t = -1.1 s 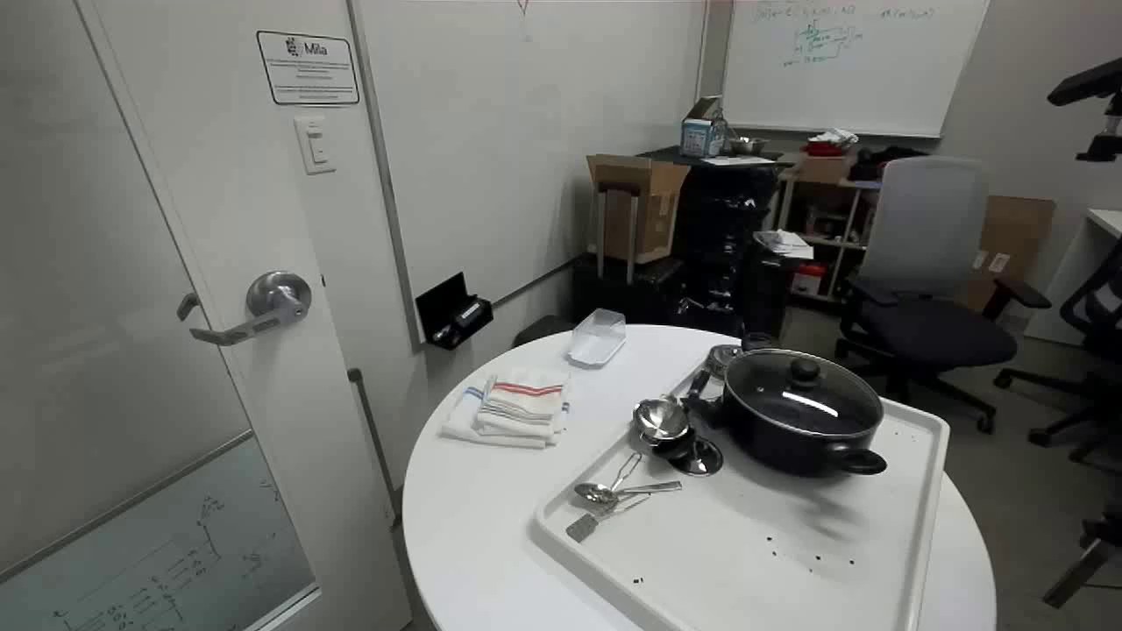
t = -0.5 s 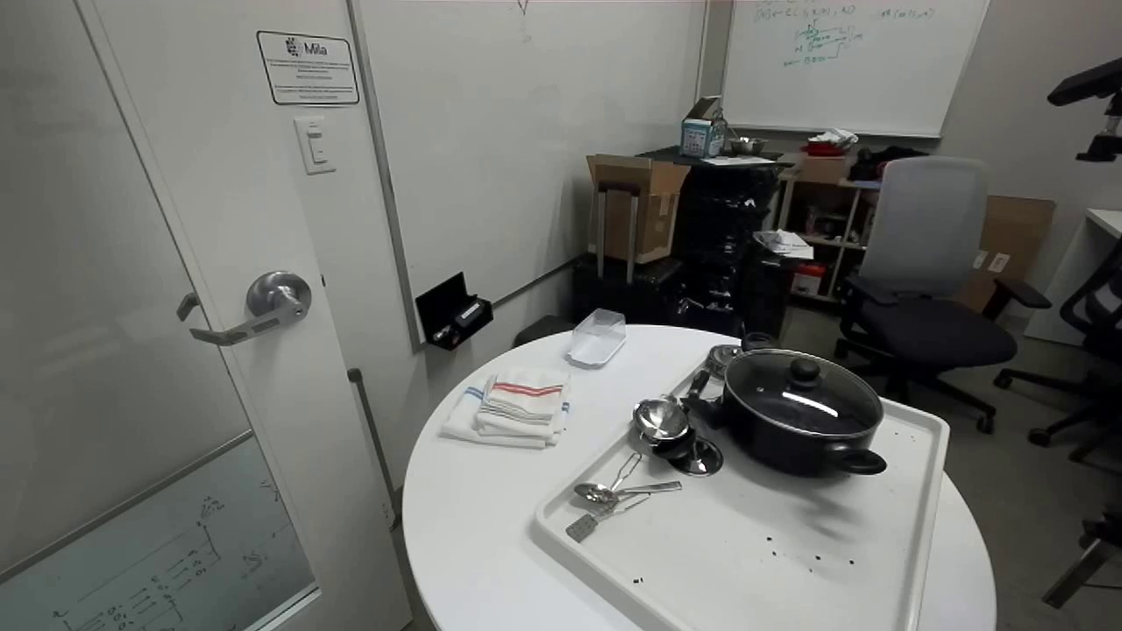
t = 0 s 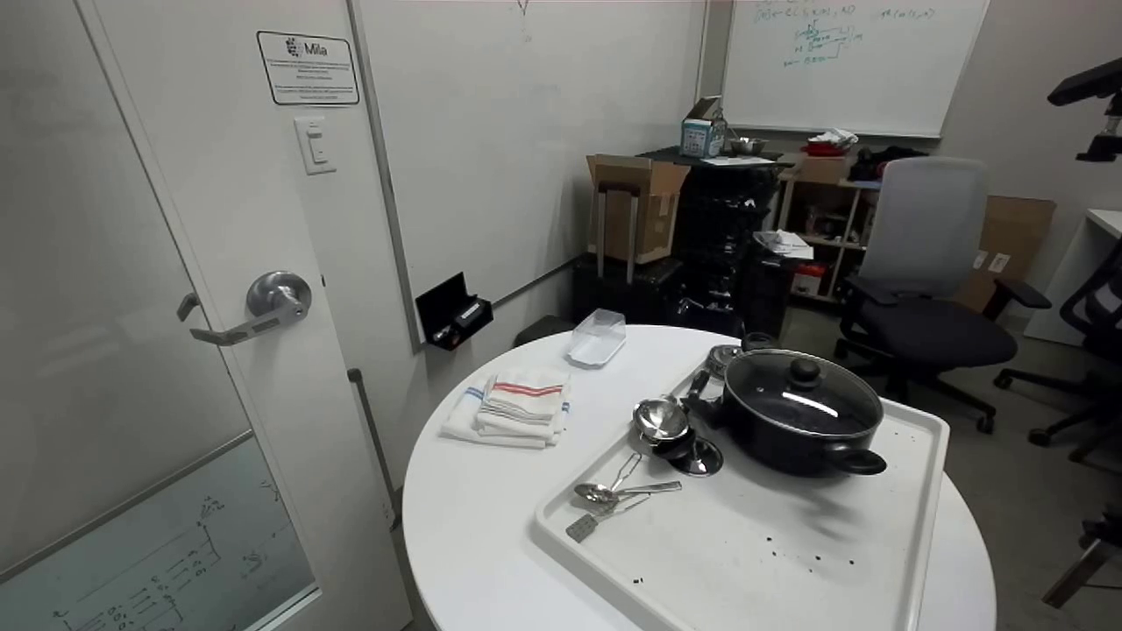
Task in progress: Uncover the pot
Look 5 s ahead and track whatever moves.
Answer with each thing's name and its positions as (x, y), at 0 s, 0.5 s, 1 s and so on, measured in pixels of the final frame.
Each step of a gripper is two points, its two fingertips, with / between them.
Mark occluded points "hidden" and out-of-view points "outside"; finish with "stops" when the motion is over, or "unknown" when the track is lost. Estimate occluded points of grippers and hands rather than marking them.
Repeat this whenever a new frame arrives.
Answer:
gripper: outside outside (1085, 180)/(1076, 200) (990, 235)/(987, 259) (922, 268)/(916, 294) (873, 295)/(866, 322) (841, 317)/(833, 344) (824, 339)/(818, 366) (814, 352)/(808, 379) (814, 362)/(812, 378) (814, 363)/(812, 378)

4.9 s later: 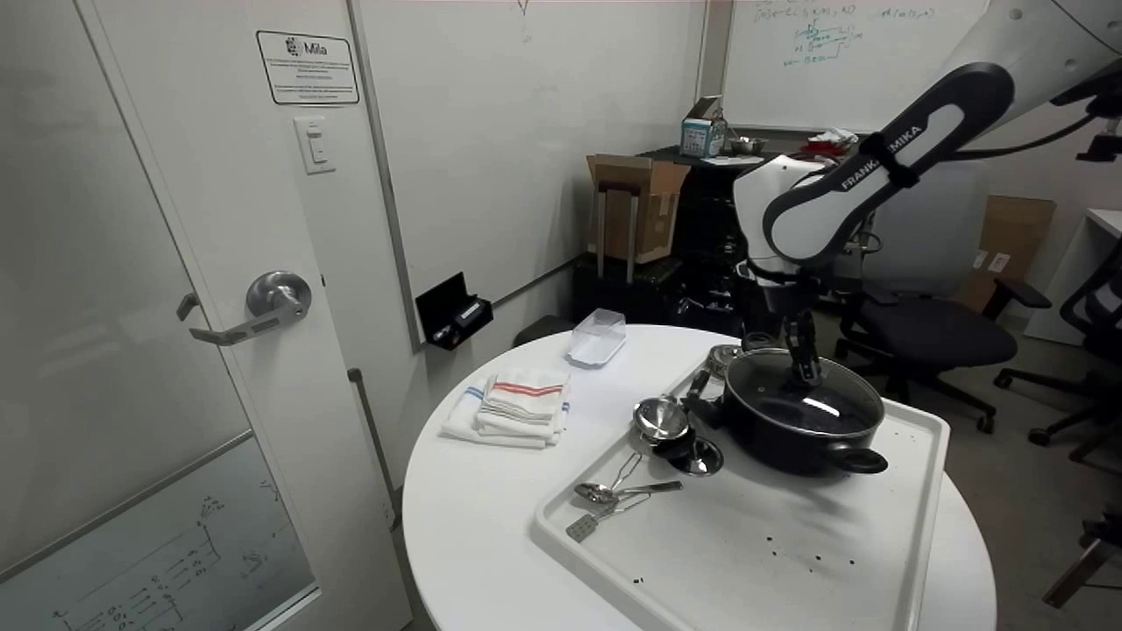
glass pot lid with black knob: (805, 391) (805, 389) (813, 369) (826, 370) (832, 402) (833, 448) (837, 491) (842, 534) (834, 559) (820, 564) (807, 562)
gripper: (814, 363)/(812, 378) (813, 362)/(812, 376) (818, 341)/(817, 355) (832, 332)/(835, 348) (831, 361)/(842, 382) (825, 409)/(843, 436) (828, 454)/(852, 487) (830, 486)/(858, 521) (818, 505)/(846, 540) (805, 512)/(832, 544) (793, 515)/(818, 544)

